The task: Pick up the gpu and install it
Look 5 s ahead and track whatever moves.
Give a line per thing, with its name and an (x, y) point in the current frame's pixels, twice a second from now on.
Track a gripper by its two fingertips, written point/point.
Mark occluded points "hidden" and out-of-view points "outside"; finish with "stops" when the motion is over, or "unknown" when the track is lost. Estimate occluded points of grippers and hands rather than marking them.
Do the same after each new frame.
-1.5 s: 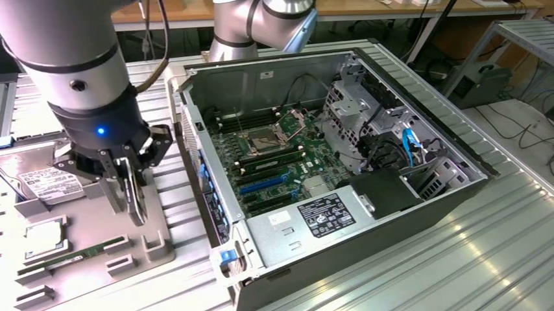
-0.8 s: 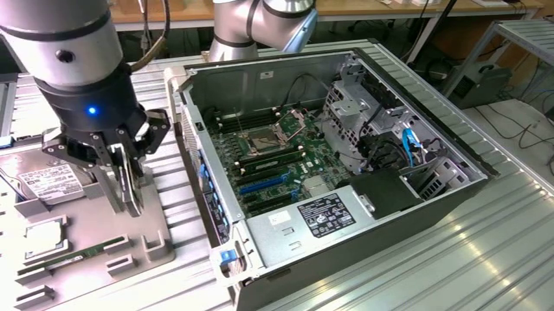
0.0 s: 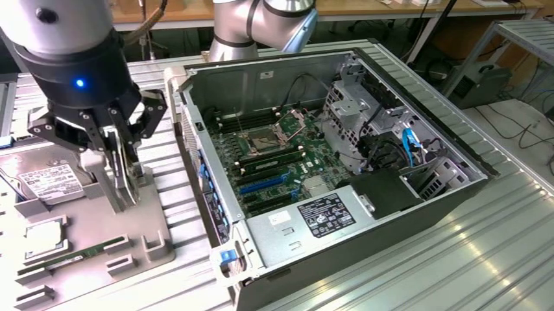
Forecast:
graphics card: (119, 165) (115, 152) (111, 140) (108, 130) (107, 124) (116, 121) (128, 119) (143, 116) (159, 113) (174, 110) (187, 107)
gripper: (133, 157)/(118, 161) (129, 147)/(113, 151) (125, 137)/(109, 141) (121, 126)/(104, 130) (119, 120)/(101, 123) (126, 118)/(108, 122) (139, 116)/(122, 119) (154, 113)/(137, 116) (166, 111)/(150, 114) (181, 108)/(166, 111) (192, 106)/(177, 109)

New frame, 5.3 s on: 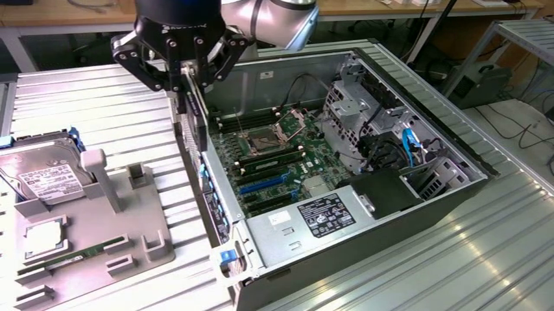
graphics card: (195, 105) (208, 103) (223, 100) (237, 98) (248, 97) (260, 95) (274, 93) (287, 91) (297, 90) (305, 88) (312, 87)
gripper: (199, 105)/(184, 108) (211, 103)/(197, 106) (224, 101)/(210, 103) (238, 98)/(225, 101) (248, 96)/(235, 99) (260, 95)/(248, 98) (274, 96)/(262, 98) (285, 93)/(274, 96) (301, 91)/(290, 93) (313, 88)/(302, 91) (318, 88)/(308, 90)

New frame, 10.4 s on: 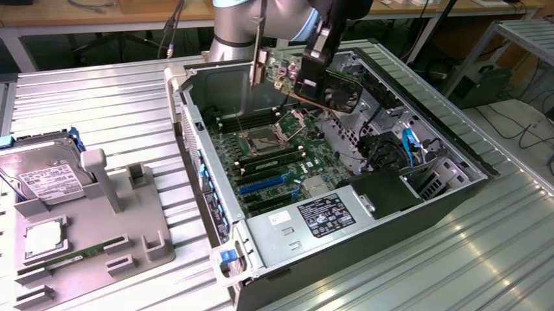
graphics card: (308, 80) (308, 80) (306, 80) (306, 81) (305, 82) (305, 82) (304, 83) (304, 84) (303, 87) (303, 91) (302, 95)

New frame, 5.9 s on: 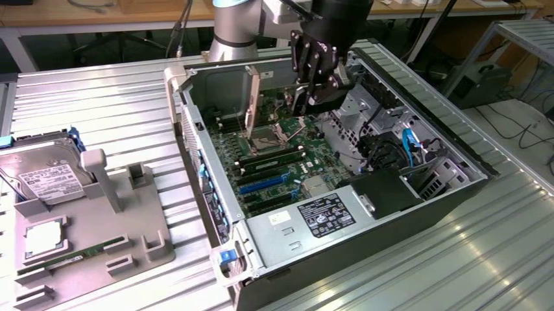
graphics card: (300, 103) (297, 108) (295, 114) (292, 119) (289, 123) (286, 128) (285, 131) (283, 134) (282, 138) (281, 141) (280, 143)
gripper: (302, 102)/(307, 111) (301, 107)/(306, 115) (297, 112)/(302, 120) (295, 115)/(300, 123) (291, 119)/(296, 127) (288, 124)/(293, 132) (288, 127)/(292, 135) (287, 131)/(291, 139) (284, 135)/(288, 143) (283, 138)/(287, 147) (282, 141)/(286, 149)

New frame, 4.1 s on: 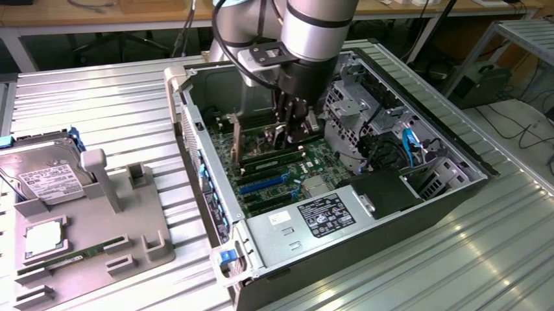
graphics card: (281, 138) (281, 141) (280, 144) (279, 145) (277, 149) (275, 152) (272, 157) (270, 162) (269, 165) stops
gripper: (283, 136)/(288, 144) (282, 139)/(287, 147) (282, 141)/(286, 149) (280, 143)/(284, 151) (279, 145)/(284, 153) (278, 148)/(282, 156) (278, 152)/(282, 161) (276, 157)/(280, 165) (275, 160)/(279, 168) stops

